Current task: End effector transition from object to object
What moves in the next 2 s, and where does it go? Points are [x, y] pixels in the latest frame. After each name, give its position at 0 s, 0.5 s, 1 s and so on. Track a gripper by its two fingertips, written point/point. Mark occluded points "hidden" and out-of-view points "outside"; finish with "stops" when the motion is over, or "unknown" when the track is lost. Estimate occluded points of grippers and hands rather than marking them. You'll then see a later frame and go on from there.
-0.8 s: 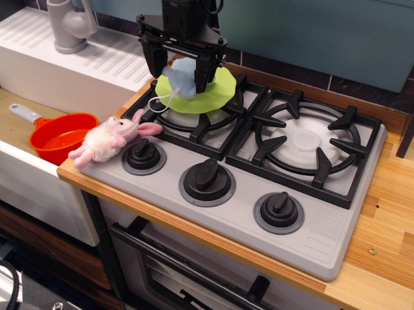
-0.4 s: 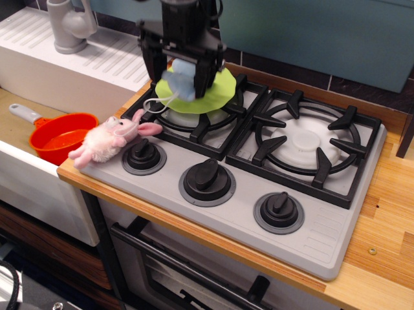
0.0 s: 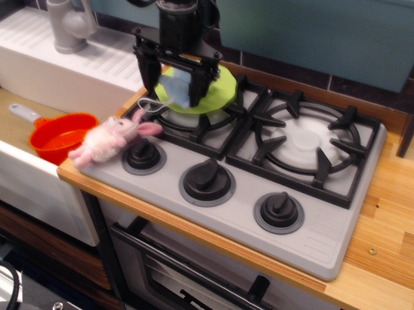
light blue plush toy: [182, 86] [186, 86] [189, 86] stops
black robot gripper: [151, 91]/[193, 107] [146, 85]/[189, 101] [140, 79]/[185, 96] [117, 86]/[161, 106] [82, 103]/[125, 127]

